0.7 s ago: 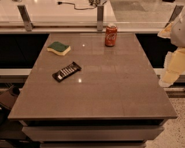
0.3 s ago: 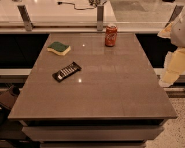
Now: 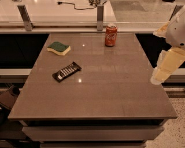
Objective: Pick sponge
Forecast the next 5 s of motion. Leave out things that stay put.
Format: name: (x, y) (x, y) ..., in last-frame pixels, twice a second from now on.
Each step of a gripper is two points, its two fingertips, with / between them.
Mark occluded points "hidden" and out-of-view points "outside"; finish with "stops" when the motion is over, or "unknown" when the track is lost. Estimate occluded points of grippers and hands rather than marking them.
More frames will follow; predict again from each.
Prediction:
robot gripper with yellow fingers: (154, 82)/(154, 34) (131, 78)/(140, 34) (110, 72)/(125, 33) (93, 65)/(111, 31) (81, 59)/(100, 31) (74, 57)/(92, 29) (67, 55)/(84, 28) (61, 55)/(77, 29) (55, 54)/(72, 30) (53, 53)/(69, 32) (52, 54)/(68, 34)

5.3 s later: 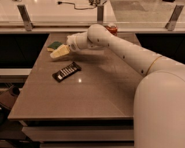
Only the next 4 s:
green and yellow sponge: (59, 48) (59, 48) (58, 48) (57, 48) (57, 48) (58, 47) (59, 42) (61, 35) (63, 31)
robot gripper with yellow fingers: (52, 56)/(67, 37) (52, 58)/(68, 40) (52, 57)/(66, 42) (52, 55)/(63, 43) (54, 53)/(62, 44) (54, 52)/(62, 42) (56, 47)/(64, 38) (58, 42)/(66, 31) (60, 37)/(68, 27)

